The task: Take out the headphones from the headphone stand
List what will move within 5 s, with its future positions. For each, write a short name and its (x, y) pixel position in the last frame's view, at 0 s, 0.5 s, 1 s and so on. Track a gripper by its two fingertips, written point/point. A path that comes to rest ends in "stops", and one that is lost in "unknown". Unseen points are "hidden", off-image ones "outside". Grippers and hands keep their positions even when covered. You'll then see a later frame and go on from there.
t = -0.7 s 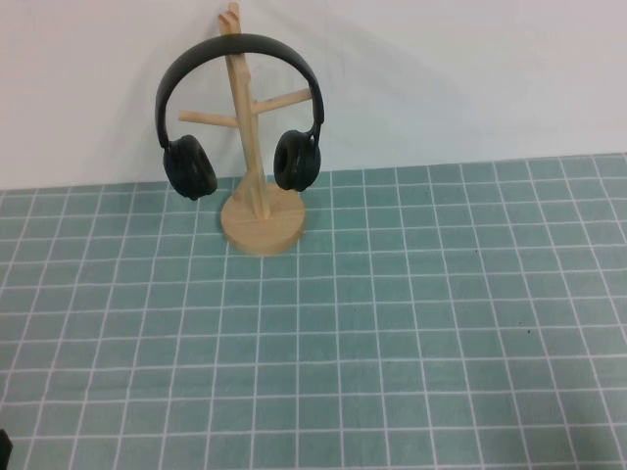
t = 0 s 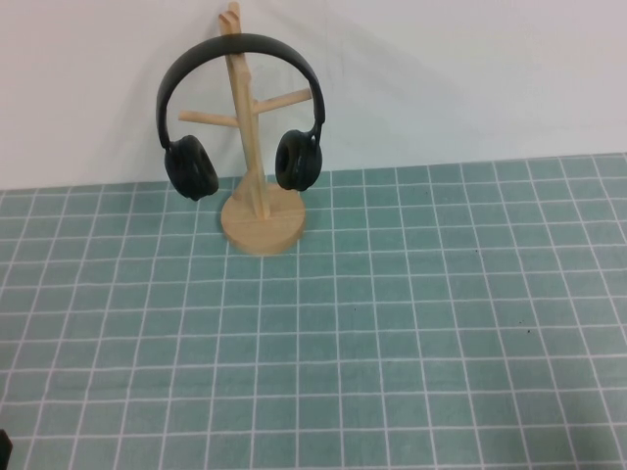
black headphones: (241, 117) (241, 117) (241, 117) (241, 117) (241, 117) (241, 117) (241, 117) (241, 117) (243, 111) (248, 97) (299, 267)
robot's left gripper: outside outside outside outside (35, 254)/(35, 254) (166, 136)/(166, 136) (158, 74)/(199, 110) (145, 46)/(187, 80) (184, 61)/(193, 69) (163, 27)/(169, 30) (231, 254)/(236, 257)

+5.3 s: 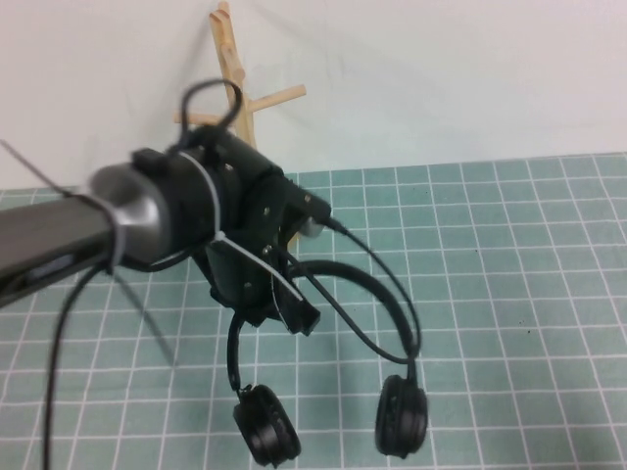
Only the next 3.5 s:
black headphones: (328, 363) (341, 368) (342, 373) stops
robot's left gripper: (254, 311)/(258, 314) (277, 325)/(281, 327) (268, 279)/(297, 300) (228, 274)/(229, 275) (209, 307)/(209, 307) (62, 263)/(63, 263) outside outside

